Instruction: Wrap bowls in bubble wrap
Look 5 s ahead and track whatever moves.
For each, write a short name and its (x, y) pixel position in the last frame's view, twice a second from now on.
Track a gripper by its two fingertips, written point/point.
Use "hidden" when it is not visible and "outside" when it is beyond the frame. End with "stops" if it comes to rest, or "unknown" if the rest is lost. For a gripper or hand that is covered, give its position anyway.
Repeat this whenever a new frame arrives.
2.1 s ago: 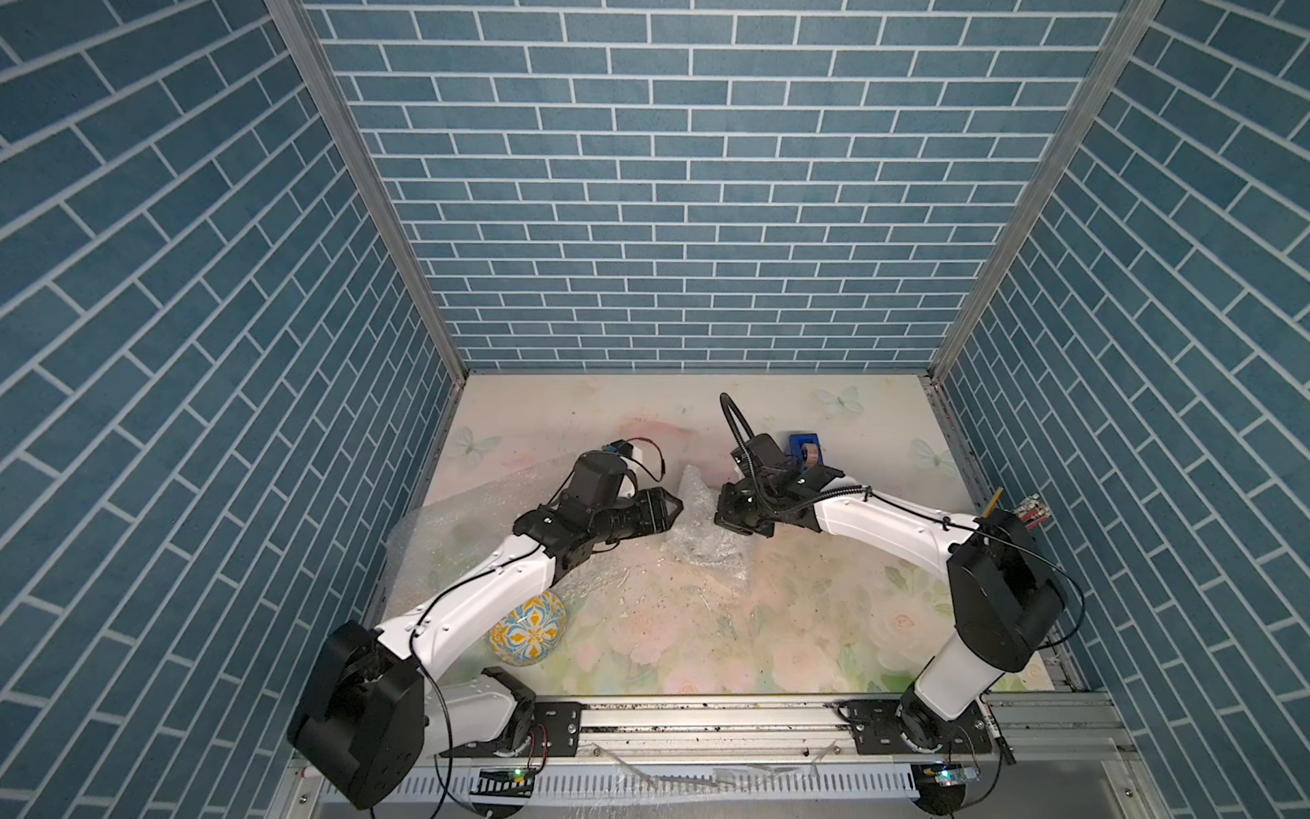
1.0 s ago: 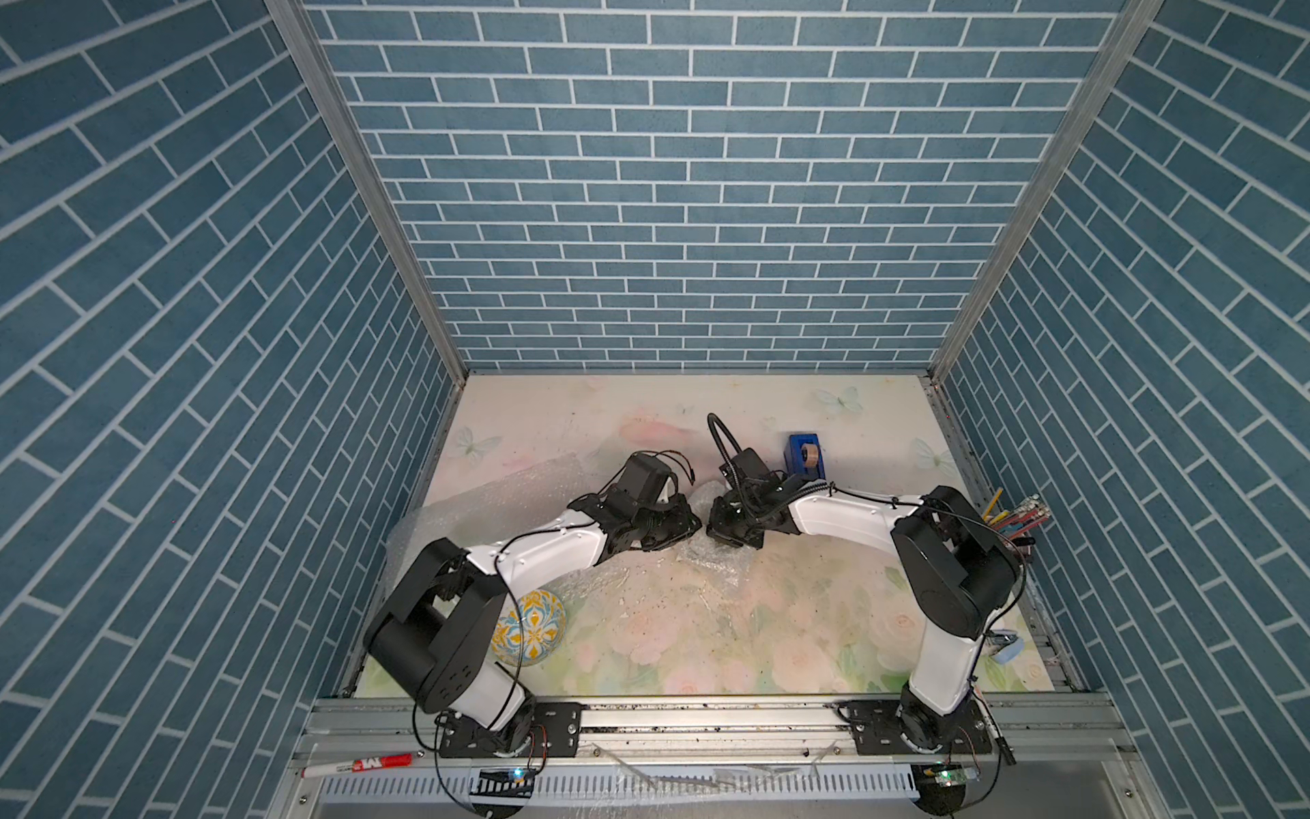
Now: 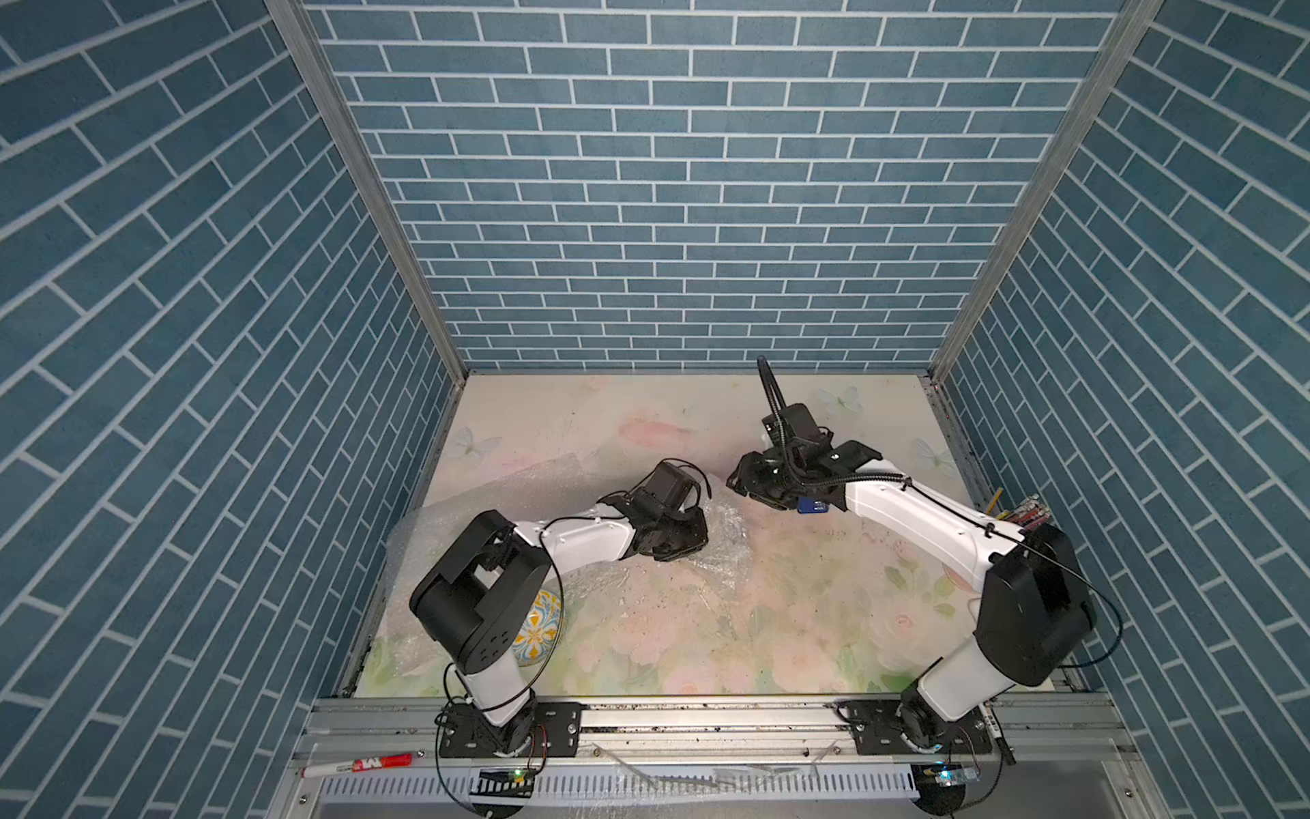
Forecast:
robot's left gripper: (705, 542)/(706, 542) (706, 541)/(707, 541) (706, 541)/(707, 541) (707, 539)/(709, 538) (697, 520)/(706, 515) (707, 527)/(711, 525) stops
robot's right gripper: (728, 484)/(750, 492) (705, 469)/(726, 475) (717, 503)/(717, 503) (714, 529)/(714, 529) (715, 529)/(715, 529) (715, 528)/(715, 528) (721, 509)/(735, 513) (728, 546)/(734, 548) (716, 546)/(718, 546) (760, 501)/(777, 504) (816, 504)/(832, 512)

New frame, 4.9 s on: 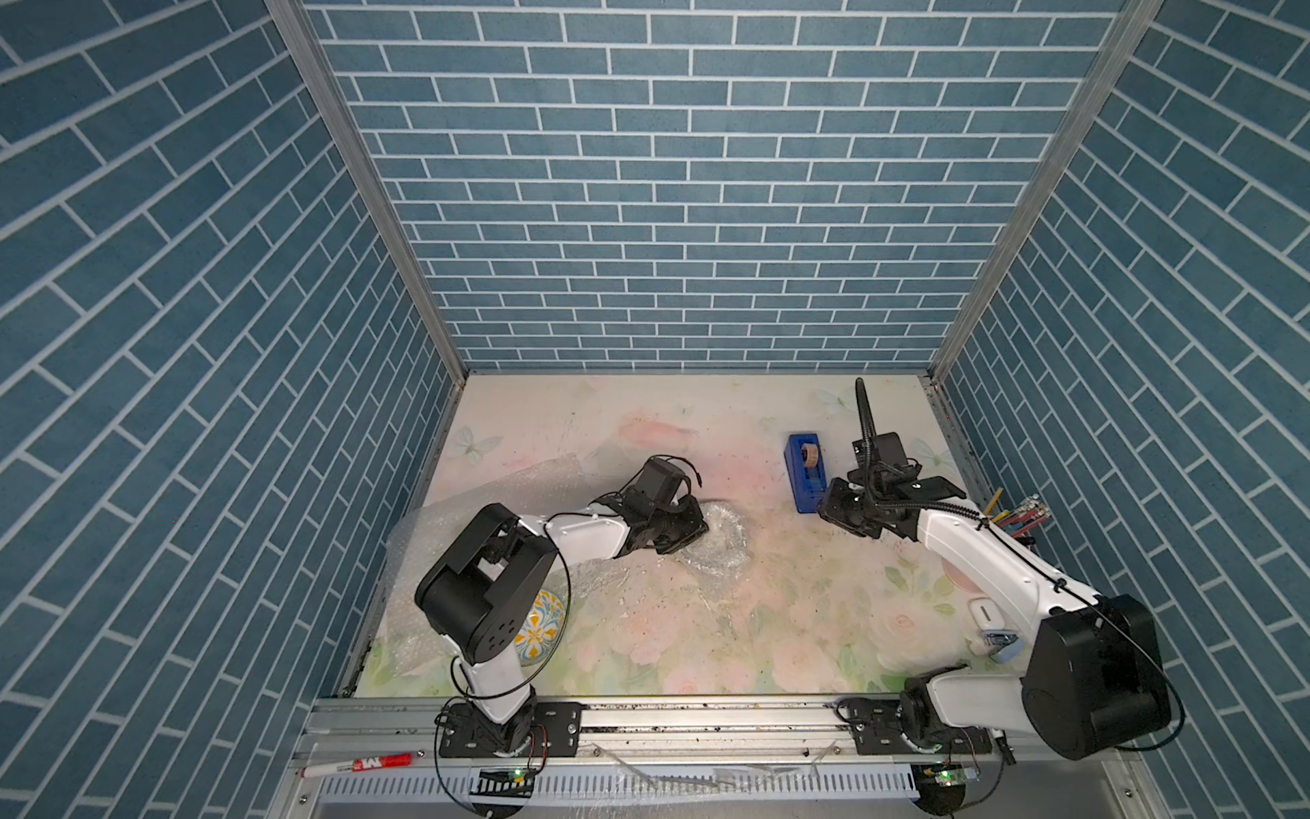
robot's right gripper: (817, 508)/(832, 515) (822, 507)/(833, 517) (818, 496)/(827, 505) (815, 494)/(823, 503) (816, 496)/(819, 501) (821, 490)/(821, 490) (827, 500)/(827, 500) (830, 527)/(830, 527) (840, 519)/(840, 519) (858, 525)/(858, 525) (806, 497)/(806, 497)

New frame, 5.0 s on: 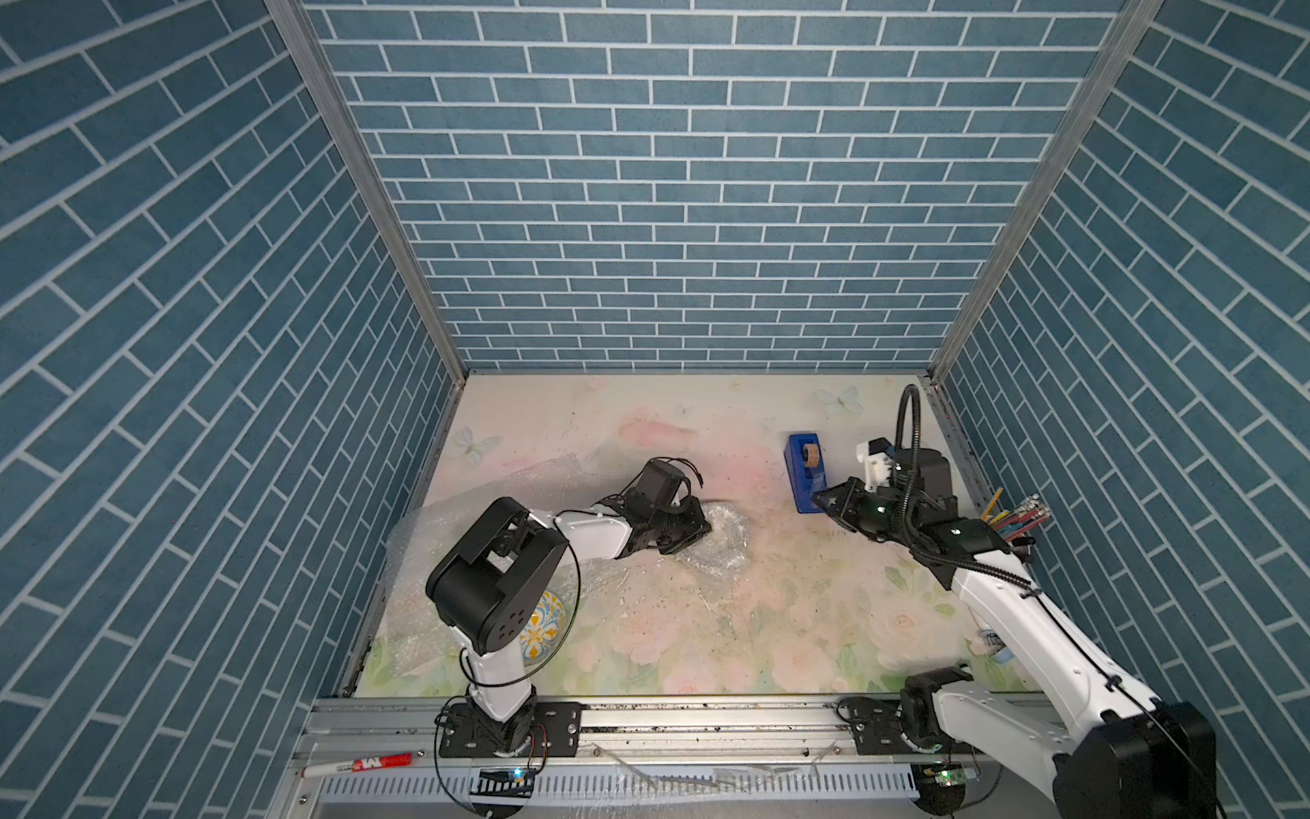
robot's right gripper: (813, 497)/(813, 497) (723, 496)/(723, 496) (719, 540)/(719, 540) (720, 535)/(732, 542) (726, 532)/(743, 540) (723, 521)/(723, 521) (718, 533)/(718, 533) (733, 532)/(744, 539) (747, 516)/(767, 523) (710, 492)/(710, 492) (702, 506)/(702, 506)

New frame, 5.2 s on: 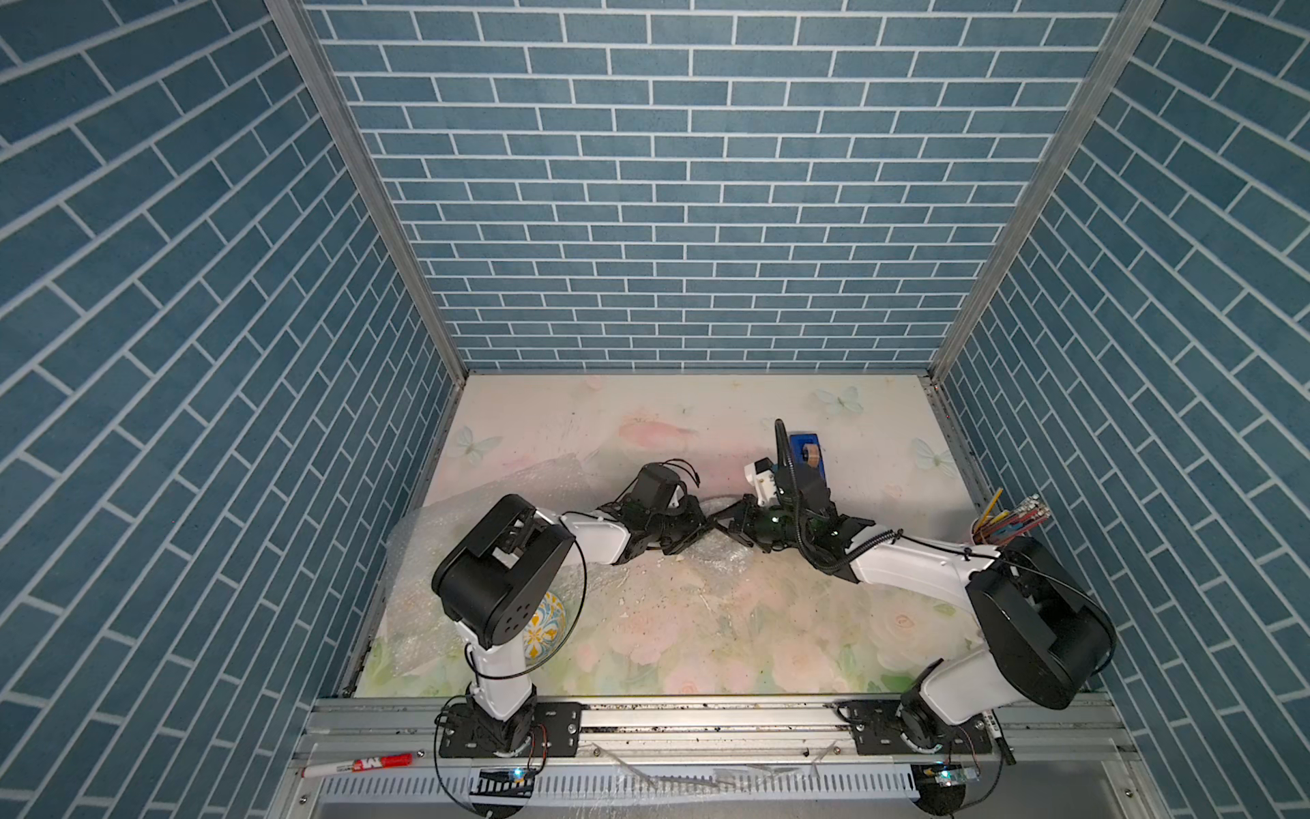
robot's left gripper: (713, 526)/(713, 526) (714, 526)/(714, 526) (709, 527)/(711, 526) (699, 507)/(703, 504) (706, 527)/(707, 527) (714, 557)/(715, 557) (727, 542)/(727, 542) (713, 530)/(713, 530) stops
robot's right gripper: (709, 520)/(709, 520) (717, 548)/(717, 548) (717, 549)/(717, 549) (720, 549)/(720, 549) (720, 547)/(720, 547) (719, 547)/(719, 547) (720, 548)/(720, 548) (721, 548)/(721, 548) (720, 539)/(729, 546) (733, 516)/(752, 526) (727, 540)/(727, 540)

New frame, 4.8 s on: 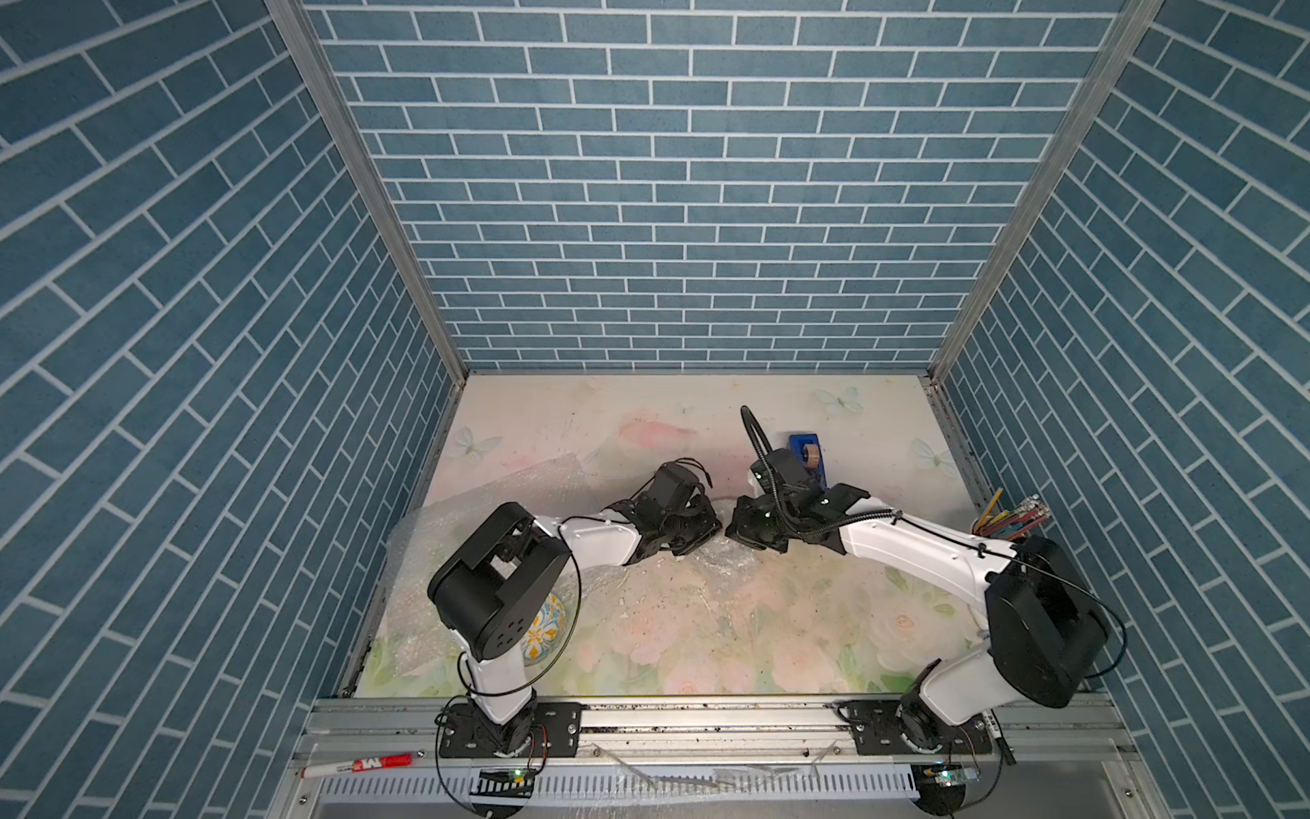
bubble-wrapped bowl: (718, 534) (718, 534) (718, 534) (718, 534) (718, 534) (718, 534) (721, 525) (726, 505) (731, 486) stops
clear bubble wrap sheet: (506, 559) (506, 559) (506, 559) (506, 559) (506, 559) (506, 559) (506, 559) (508, 558) (509, 557) (551, 547) (571, 543)
robot's left gripper: (721, 525)/(721, 525) (721, 523)/(723, 522) (716, 507)/(720, 505) (722, 511)/(725, 509) (722, 518)/(726, 515) (689, 476)/(704, 472) (577, 525)/(588, 519) (578, 542)/(585, 537) (593, 533)/(595, 531) (649, 553)/(652, 551) (573, 504)/(583, 496)
robot's right gripper: (727, 532)/(727, 532) (733, 550)/(733, 550) (731, 526)/(738, 528) (732, 549)/(737, 550) (733, 543)/(742, 545) (752, 520)/(775, 526) (742, 532)/(759, 536) (751, 517)/(752, 517) (757, 477)/(759, 478) (747, 474)/(765, 480) (709, 482)/(735, 483)

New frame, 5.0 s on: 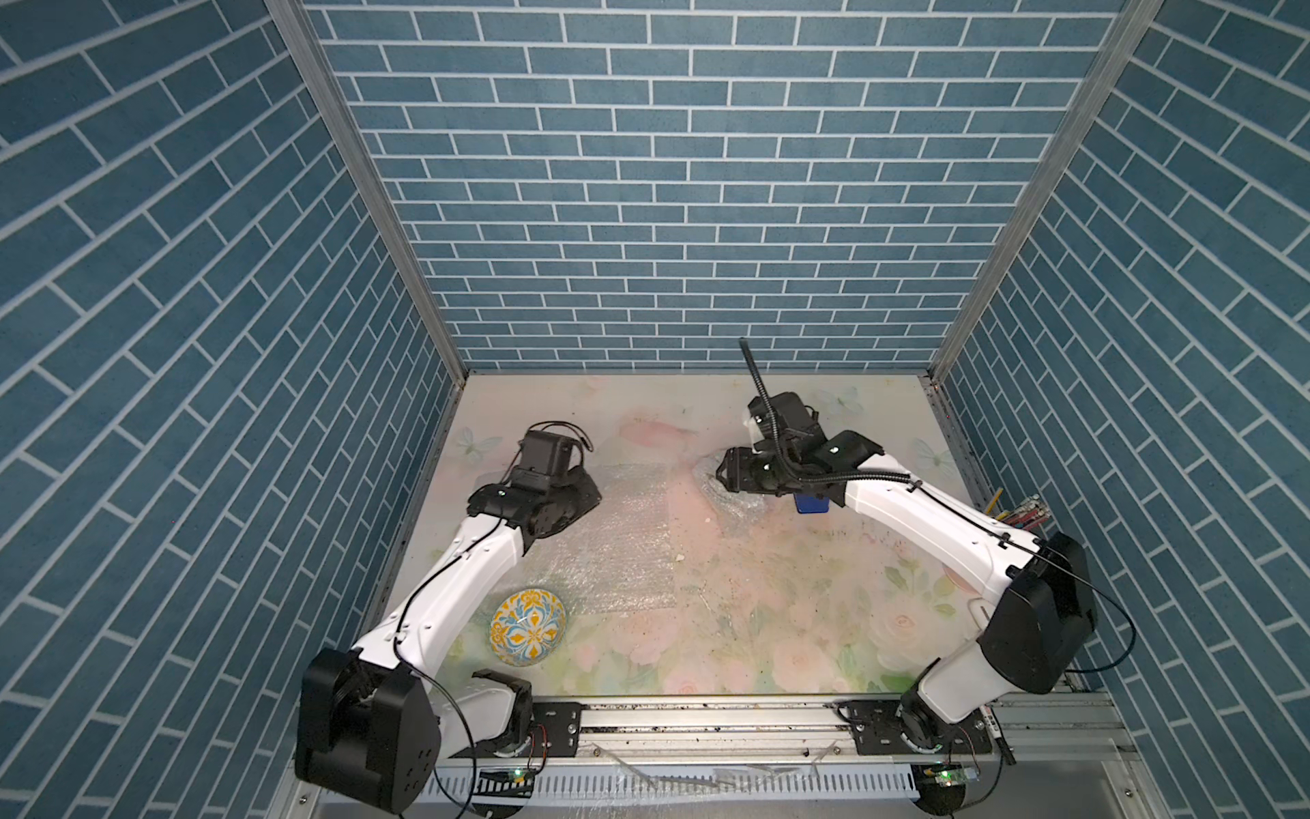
yellow and blue patterned bowl: (526, 624) (526, 624) (526, 625) (526, 626) (533, 618) (635, 525) (710, 503) (728, 494) (668, 522) (642, 540) (631, 549)
clear bubble wrap sheet: (571, 543) (571, 543) (571, 543) (571, 543) (571, 543) (571, 543) (571, 543) (612, 564) stops
robot's left gripper: (584, 500)/(594, 492) (513, 533)/(523, 523) (487, 541)/(495, 529) (487, 544)/(494, 533) (492, 545)/(498, 535) (529, 536)/(535, 529) (613, 554)/(618, 551) (674, 573)/(678, 570) (611, 512)/(621, 505) (598, 536)/(600, 535) (619, 533)/(620, 533)
robot's right gripper: (718, 475)/(745, 476) (576, 565)/(600, 557) (551, 595)/(573, 588) (550, 612)/(562, 607) (559, 609)/(559, 609) (672, 514)/(672, 514) (754, 503)/(754, 503) (766, 496)/(766, 496) (712, 519)/(712, 519) (658, 546)/(658, 546) (697, 562)/(726, 562)

